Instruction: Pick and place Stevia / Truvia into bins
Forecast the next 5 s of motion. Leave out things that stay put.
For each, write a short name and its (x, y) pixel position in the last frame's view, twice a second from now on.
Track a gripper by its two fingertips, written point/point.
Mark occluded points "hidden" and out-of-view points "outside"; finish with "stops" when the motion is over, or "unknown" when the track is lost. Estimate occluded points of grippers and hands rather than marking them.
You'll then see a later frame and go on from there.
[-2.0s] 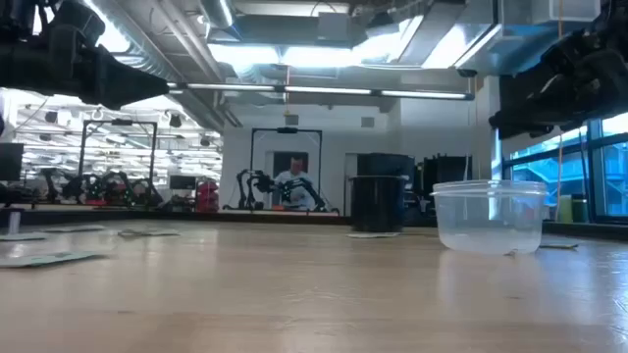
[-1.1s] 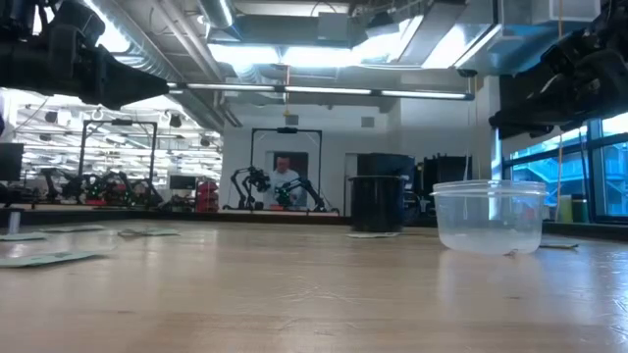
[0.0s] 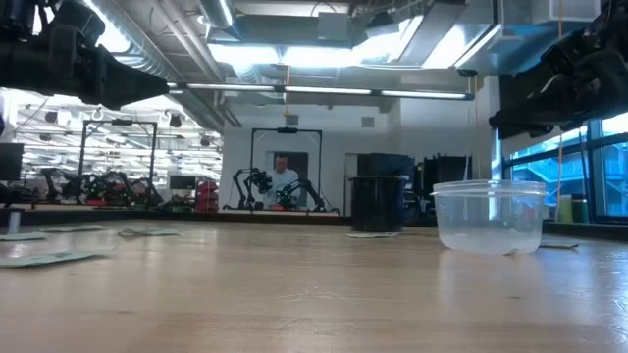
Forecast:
robot's right gripper: (496, 117)/(490, 121) (496, 117)/(490, 121) (496, 116)/(490, 121) (495, 111)/(490, 120) (493, 84)/(488, 96) (497, 124)/(495, 134) (512, 175)/(507, 182) (513, 208)/(505, 213) (517, 211)/(504, 214) (518, 235)/(504, 237) (519, 243)/(511, 244)

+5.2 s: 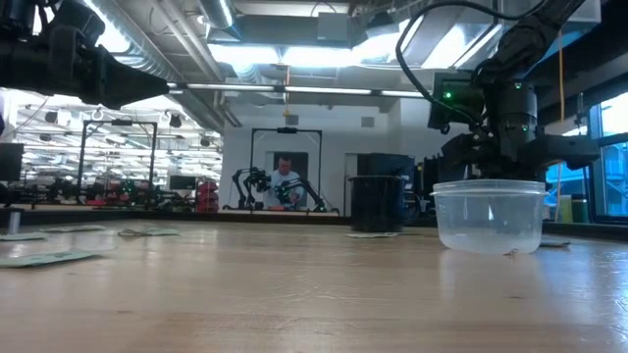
green sweetener packet: (545, 243) (529, 230) (453, 134) (457, 148) (474, 192) (482, 210) (487, 227) (488, 240) stops
robot's right gripper: (515, 244)/(513, 244) (509, 209)/(509, 209) (452, 93)/(452, 93) (464, 114)/(464, 114) (484, 180)/(484, 180) (491, 192)/(488, 193) (492, 154)/(480, 162) (507, 40)/(486, 63) outside outside outside

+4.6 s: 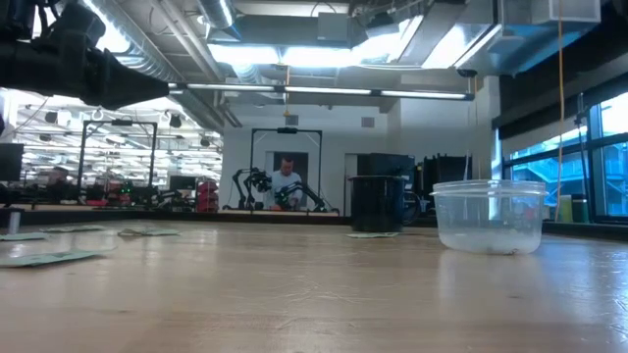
green sweetener packet: hidden hidden hidden hidden hidden hidden hidden hidden hidden (441, 18) (463, 72)
robot's right gripper: outside outside outside outside outside outside outside outside outside outside (486, 54)/(486, 54)

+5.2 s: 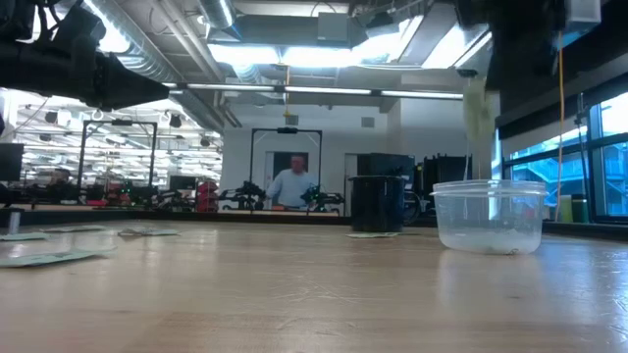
green sweetener packet: (478, 112) (465, 135) (471, 154) (476, 174) (478, 186) (480, 197) (488, 207) (495, 218) (498, 222) stops
robot's right gripper: (490, 92)/(490, 92) (483, 125)/(483, 125) (483, 131)/(483, 131) (486, 165)/(486, 165) (481, 169)/(482, 170) (487, 174)/(487, 175) (487, 174)/(488, 175) (489, 173)/(491, 180) (489, 149)/(495, 155) (498, 173)/(505, 174) (489, 209)/(496, 206)

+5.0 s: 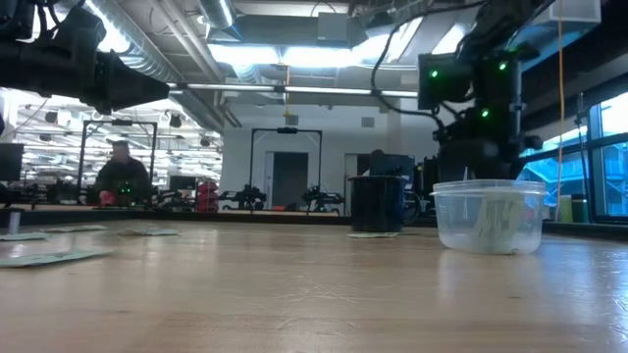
robot's right gripper: (489, 209)/(496, 206) (485, 232)/(491, 229) (491, 241)/(495, 239) (493, 241)/(493, 241) (479, 218)/(479, 218) (453, 154)/(453, 154) (491, 157)/(491, 157) (484, 206)/(485, 206) (482, 156)/(484, 161) (413, 125)/(411, 127) (396, 189)/(392, 188)

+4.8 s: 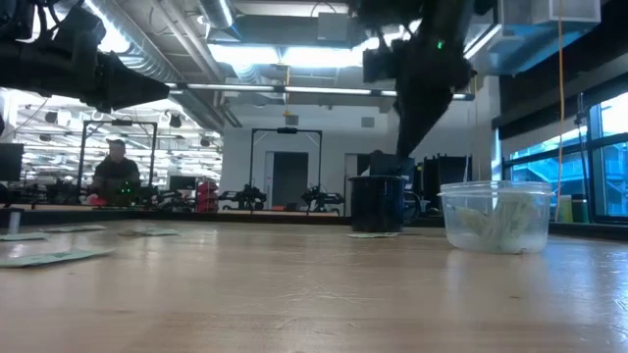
green sweetener packet: (495, 241) (495, 241) (495, 241) (495, 241) (495, 241) (495, 241) (495, 241) (482, 241) stops
green sweetener packet: (477, 223) (477, 223) (477, 223) (477, 223) (477, 223) (477, 223) (477, 223) (462, 225) (465, 230) (468, 234) (468, 234)
green sweetener packet: (373, 235) (373, 235) (372, 235) (372, 235) (373, 233) (381, 186) (471, 167) (472, 173) (477, 192) (482, 214) (483, 221)
clear plastic tub: (496, 217) (496, 217) (496, 217) (496, 217) (496, 217) (496, 217) (496, 217) (484, 217) stops
robot's right gripper: (401, 158)/(399, 158) (395, 226)/(390, 224) (393, 232)/(389, 230) (392, 238)/(390, 236) (393, 238)/(392, 238) (405, 187)/(405, 187) (503, 158)/(503, 158) (504, 170)/(504, 170) (503, 180)/(503, 180) (499, 174)/(497, 175) (436, 134)/(437, 136)

